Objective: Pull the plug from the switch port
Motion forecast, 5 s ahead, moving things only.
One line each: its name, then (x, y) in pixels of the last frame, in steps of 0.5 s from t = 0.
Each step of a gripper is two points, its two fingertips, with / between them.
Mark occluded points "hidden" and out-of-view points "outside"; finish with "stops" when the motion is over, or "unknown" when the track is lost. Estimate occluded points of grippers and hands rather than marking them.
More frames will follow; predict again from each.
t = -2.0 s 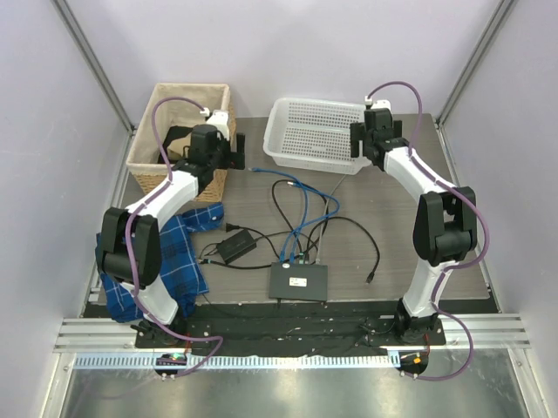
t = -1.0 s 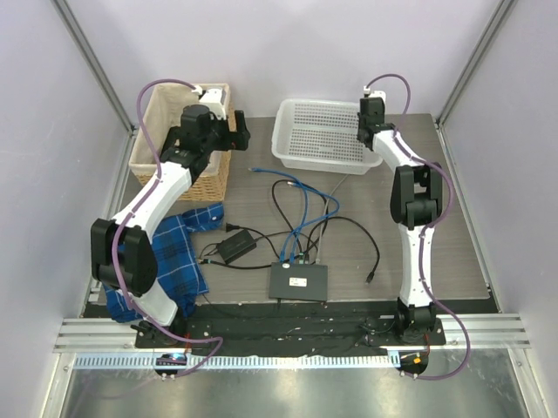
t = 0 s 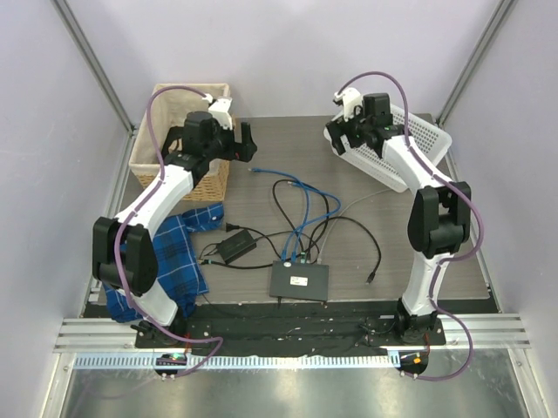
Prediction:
white perforated plastic basket: (388, 144) (402, 143) (430, 143) stops
black network switch: (299, 281) (299, 281) (299, 281) (299, 281) (299, 281) (299, 281) (299, 281) (302, 277) (312, 265) (322, 253) (326, 248)
blue ethernet cable: (300, 212) (300, 212) (300, 212) (300, 212) (300, 212) (300, 212) (300, 212) (300, 208) (301, 195) (301, 183) (302, 179)
blue ethernet cable: (314, 212) (314, 212) (314, 212) (314, 212) (314, 212) (314, 212) (314, 212) (314, 208) (316, 198) (317, 188) (317, 185)
black ethernet cable: (350, 235) (350, 235) (350, 235) (350, 235) (350, 235) (350, 235) (350, 235) (350, 230) (351, 215) (353, 199) (353, 193)
grey ethernet cable: (350, 209) (350, 209) (350, 209) (350, 209) (350, 209) (350, 209) (350, 209) (352, 206) (356, 196) (360, 186) (361, 183)
robot's left gripper: (230, 143)/(256, 147) (230, 150)/(256, 155) (232, 153)/(257, 160) (259, 203)/(272, 220) (253, 252)/(253, 253) (257, 267)/(257, 267) (267, 301)/(267, 301) (272, 301)/(273, 301) (294, 241)/(294, 241) (280, 212)/(288, 215) (290, 207)/(301, 209)
robot's right gripper: (336, 144)/(358, 129) (358, 155)/(376, 146) (373, 129)/(397, 126) (332, 166)/(354, 153) (331, 209)/(346, 198) (333, 273)/(335, 257) (320, 272)/(326, 258) (313, 265)/(324, 252) (323, 230)/(338, 223) (342, 231)/(349, 228) (344, 244)/(345, 244)

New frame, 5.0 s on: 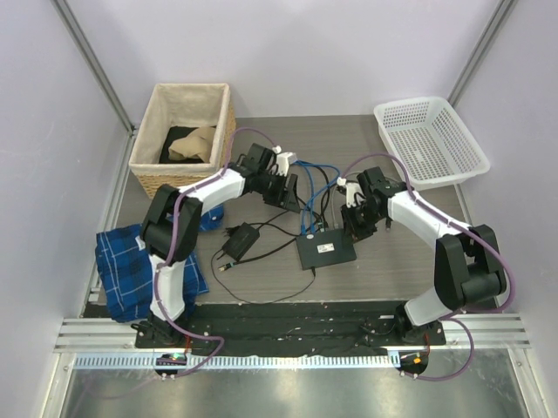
white perforated plastic basket: (430, 143) (430, 143) (430, 143) (430, 143) (430, 143) (427, 142) (411, 136) (404, 139) stops
black network switch: (326, 248) (326, 248) (326, 248) (326, 248) (326, 248) (326, 238) (318, 217) stops
blue ethernet cable: (302, 179) (302, 179) (302, 179) (302, 179) (301, 179) (291, 176) (276, 172) stops
blue ethernet cable: (317, 185) (317, 185) (317, 185) (317, 185) (317, 185) (308, 181) (282, 179) stops
black ethernet cable: (353, 193) (353, 193) (353, 193) (353, 193) (353, 193) (341, 184) (293, 168) stops
grey ethernet cable: (361, 183) (361, 183) (361, 183) (361, 183) (361, 183) (351, 178) (310, 166) stops
robot's left gripper: (289, 208)/(300, 210) (294, 211)/(304, 212) (286, 242)/(286, 243) (289, 232)/(296, 235) (298, 221)/(306, 221) (302, 220)/(304, 220) (290, 226)/(305, 222) (269, 229)/(285, 231) (273, 197)/(286, 206) (278, 194)/(290, 202) (283, 206)/(288, 208)
robot's right gripper: (344, 244)/(345, 244) (346, 244)/(346, 244) (347, 218)/(348, 218) (335, 238)/(336, 238) (349, 262)/(349, 262) (351, 252)/(351, 251) (339, 209)/(339, 209) (340, 190)/(343, 187) (389, 197)/(389, 197) (346, 208)/(352, 204) (347, 232)/(354, 223)

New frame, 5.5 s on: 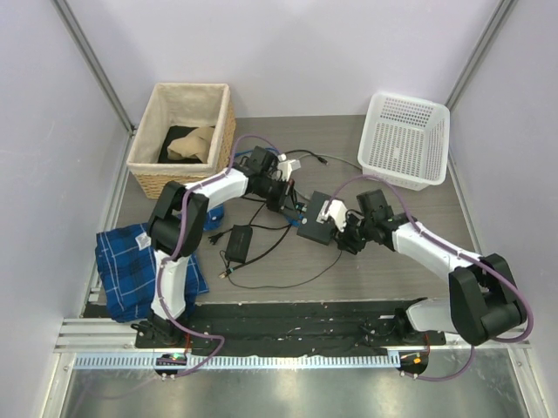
robot's left gripper: (298, 218)/(298, 218) (302, 217)/(302, 217) (309, 212)/(309, 212) stops
robot's right gripper: (338, 246)/(341, 237) (333, 242)/(336, 233) (332, 243)/(336, 235) (330, 242)/(333, 236) (330, 241)/(332, 237) (330, 239)/(330, 239) (331, 237)/(331, 237) (329, 235)/(329, 235) (330, 233)/(330, 232) stops

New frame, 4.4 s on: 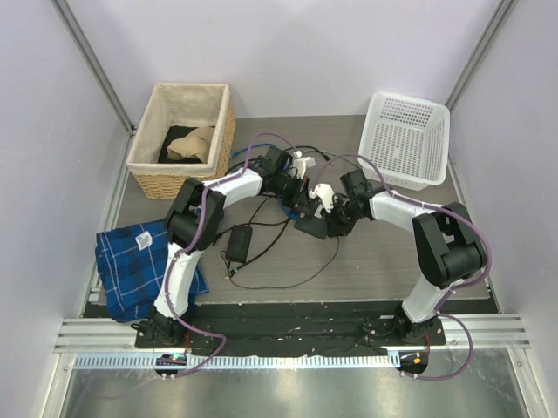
black ethernet cable: (293, 163) (293, 163) (299, 160) (304, 156) stops
robot's left gripper: (312, 214)/(312, 214) (312, 214)/(312, 214) (309, 215)/(309, 215) (306, 216)/(306, 216) (307, 208)/(307, 208) (309, 206)/(310, 206) (309, 205)/(310, 205) (309, 204)/(309, 204) (277, 180)/(289, 182) (292, 180)/(304, 182) (288, 185)/(288, 185)
robot's right gripper: (332, 234)/(332, 233) (334, 233)/(334, 233) (349, 228)/(349, 228) (348, 228)/(348, 228) (327, 229)/(327, 228) (327, 229)/(327, 228) (328, 229)/(328, 228) (339, 242)/(340, 242) (306, 166)/(306, 166) (289, 153)/(290, 153) (286, 157)/(295, 157)

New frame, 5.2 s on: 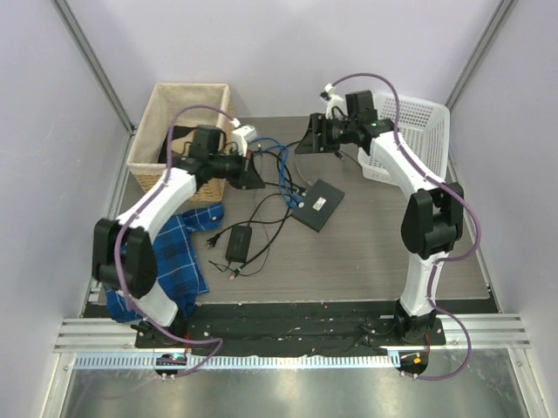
black network switch: (317, 206) (317, 206) (317, 206) (317, 206) (317, 206) (326, 209) (344, 214) (344, 214) (344, 214) (347, 215) (348, 216)
blue ethernet cable: (274, 161) (274, 161) (274, 161) (274, 161) (274, 161) (278, 166) (286, 174) stops
blue ethernet cable: (278, 166) (278, 166) (278, 166) (278, 166) (278, 166) (285, 170) (297, 176) stops
black ethernet cable: (303, 155) (303, 155) (303, 155) (303, 155) (303, 155) (306, 158) (315, 162) stops
grey ethernet cable: (316, 157) (316, 157) (316, 157) (316, 157) (316, 157) (319, 158) (324, 163) stops
robot's left gripper: (264, 186)/(264, 186) (206, 235)/(207, 237) (214, 188)/(230, 201) (267, 190)/(283, 194) (277, 184)/(290, 184) (291, 193)/(299, 192) (296, 211)/(310, 208) (303, 217)/(311, 213) (310, 220)/(320, 214) (318, 217)/(328, 208) (315, 221)/(328, 214)
robot's right gripper: (296, 151)/(308, 151) (315, 169)/(330, 166) (319, 176)/(335, 172) (324, 186)/(340, 180) (327, 192)/(343, 186) (331, 199)/(346, 192) (334, 206)/(343, 202) (333, 217)/(340, 214) (334, 220)/(337, 219) stops

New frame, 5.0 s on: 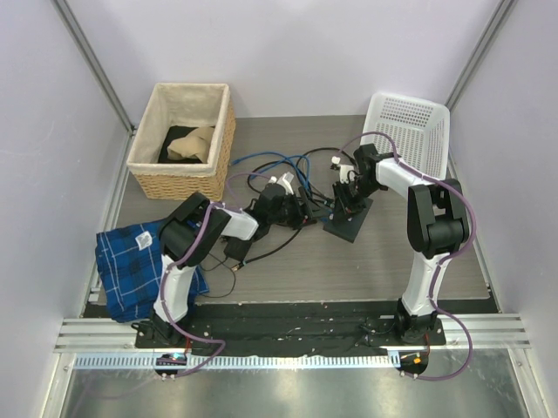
blue ethernet cable: (287, 174) (289, 175) (289, 175) (289, 175) (286, 173) (285, 170) (278, 164) (262, 159) (273, 176) stops
blue ethernet cable: (300, 176) (303, 176) (303, 176) (303, 176) (302, 173) (302, 169) (296, 168) (291, 167) stops
robot's left gripper: (315, 221)/(327, 214) (326, 218)/(336, 210) (323, 218)/(333, 211) (324, 217)/(326, 216) (319, 208)/(320, 208) (318, 203)/(319, 203) (302, 197)/(302, 197) (246, 187)/(247, 187) (224, 197)/(235, 205) (277, 167)/(288, 168) (308, 195)/(320, 190)
robot's right gripper: (333, 223)/(336, 222) (336, 223)/(339, 223) (346, 191)/(357, 190) (351, 193)/(365, 191) (357, 211)/(374, 213) (357, 196)/(369, 209) (358, 194)/(370, 208) (350, 197)/(365, 204) (346, 192)/(364, 194) (345, 199)/(350, 199) (347, 201)/(351, 200)

